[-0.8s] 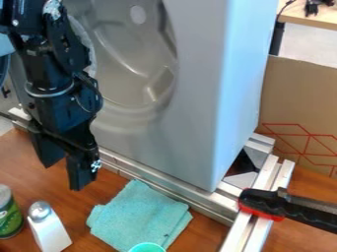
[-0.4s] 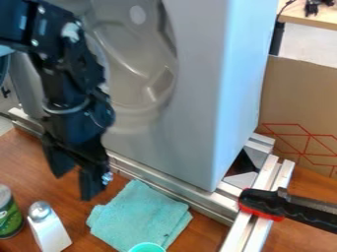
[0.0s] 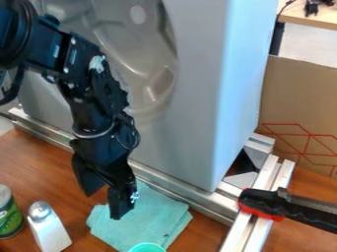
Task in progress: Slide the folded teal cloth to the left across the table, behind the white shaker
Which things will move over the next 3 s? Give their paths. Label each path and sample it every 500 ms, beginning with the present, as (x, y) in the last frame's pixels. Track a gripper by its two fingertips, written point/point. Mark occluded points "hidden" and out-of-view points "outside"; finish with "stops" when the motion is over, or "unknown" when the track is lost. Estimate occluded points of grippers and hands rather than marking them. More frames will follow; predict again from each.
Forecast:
folded teal cloth: (140, 217) (140, 217) (140, 217) (120, 214) (91, 207) (69, 200) (61, 197)
black robot gripper: (89, 195)/(116, 218) (101, 206)/(129, 228) (113, 218)/(141, 239) (96, 212)/(123, 232) (63, 199)/(89, 218) (41, 190)/(66, 209) (34, 175)/(59, 195)

